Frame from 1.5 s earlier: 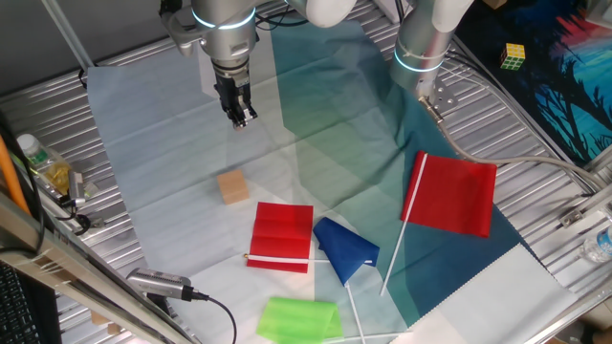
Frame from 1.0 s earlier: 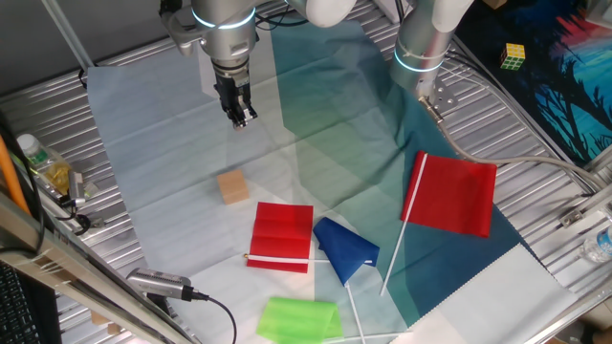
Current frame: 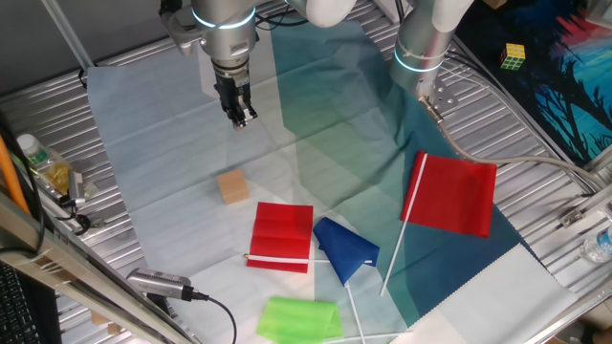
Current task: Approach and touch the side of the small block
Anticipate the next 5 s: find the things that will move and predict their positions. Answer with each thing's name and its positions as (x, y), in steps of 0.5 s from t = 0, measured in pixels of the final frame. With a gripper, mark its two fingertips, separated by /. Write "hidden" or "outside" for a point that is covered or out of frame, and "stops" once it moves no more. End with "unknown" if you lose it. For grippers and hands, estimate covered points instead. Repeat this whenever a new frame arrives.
gripper: (238, 131)/(238, 131) (238, 131)/(238, 131) (238, 131)/(238, 131) (231, 129)/(231, 129) (201, 138)/(201, 138) (206, 136)/(206, 136) stops

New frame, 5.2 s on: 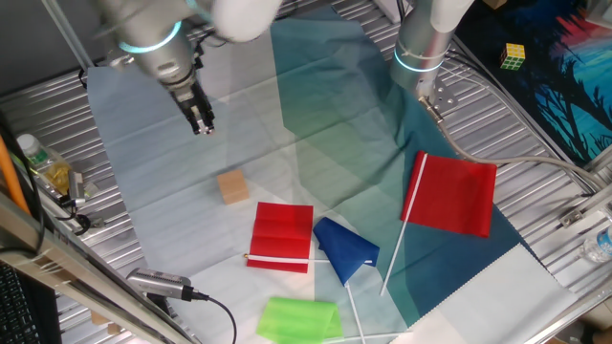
gripper: (211, 134)/(211, 134) (210, 135)/(210, 135) (209, 136)/(209, 136) (208, 140)/(208, 140) (212, 156)/(212, 156) (221, 169)/(221, 169) (225, 175)/(225, 175) (225, 177)/(225, 177) (224, 174)/(224, 174) (203, 180)/(203, 180) (199, 195)/(199, 195)

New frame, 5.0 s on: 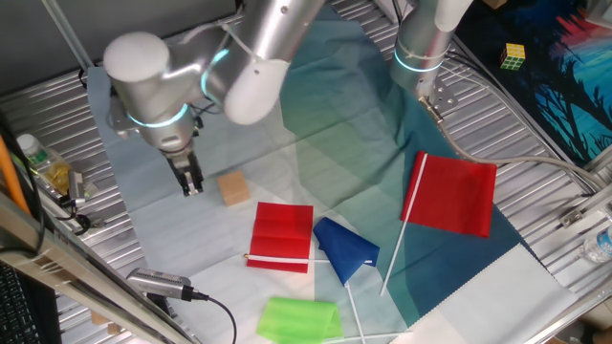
gripper: (199, 195)/(199, 195) (212, 198)/(212, 198) (218, 197)/(218, 197) (212, 199)/(212, 199) (206, 216)/(206, 216) (216, 223)/(216, 223) (224, 212)/(224, 212) stops

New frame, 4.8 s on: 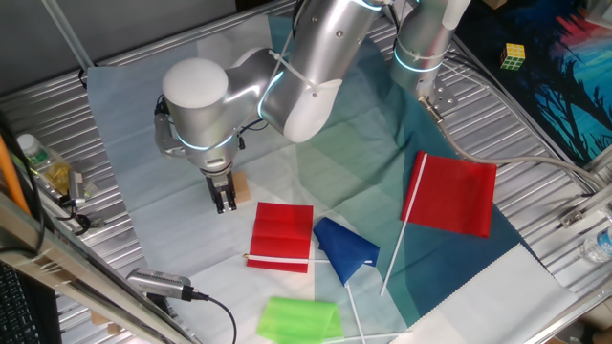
gripper: (227, 210)/(227, 210) (226, 210)/(226, 210) (229, 205)/(229, 205) (228, 206)/(228, 206) (229, 206)/(229, 206) (228, 206)/(228, 206) (229, 205)/(229, 205) (229, 206)/(229, 206) (231, 208)/(231, 208) (237, 205)/(237, 205) (242, 200)/(242, 200)

